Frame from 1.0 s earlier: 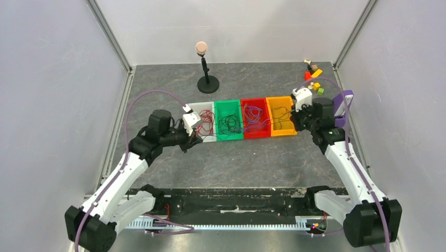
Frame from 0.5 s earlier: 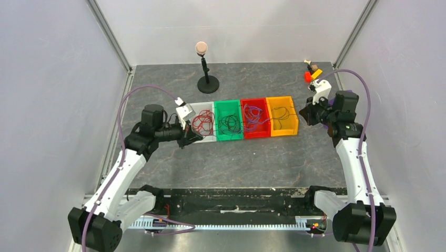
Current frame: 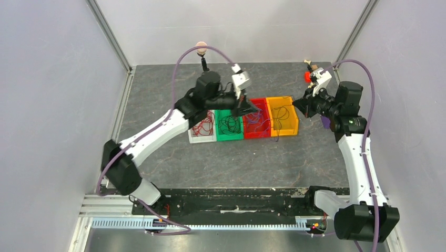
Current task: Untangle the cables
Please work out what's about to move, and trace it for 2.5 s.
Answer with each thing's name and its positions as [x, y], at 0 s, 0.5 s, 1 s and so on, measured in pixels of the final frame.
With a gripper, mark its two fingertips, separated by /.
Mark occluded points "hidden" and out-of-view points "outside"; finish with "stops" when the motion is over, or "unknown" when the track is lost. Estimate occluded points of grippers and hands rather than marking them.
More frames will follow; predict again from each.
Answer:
robot's left gripper: [258, 110]/[258, 110] [286, 103]/[286, 103] [284, 89]/[284, 89] [277, 108]/[277, 108] [275, 97]/[280, 105] [231, 74]/[241, 86]
robot's right gripper: [293, 102]/[294, 102] [295, 99]/[295, 99] [292, 92]/[292, 92] [286, 109]/[286, 109] [284, 116]/[284, 116] [282, 118]/[286, 116]

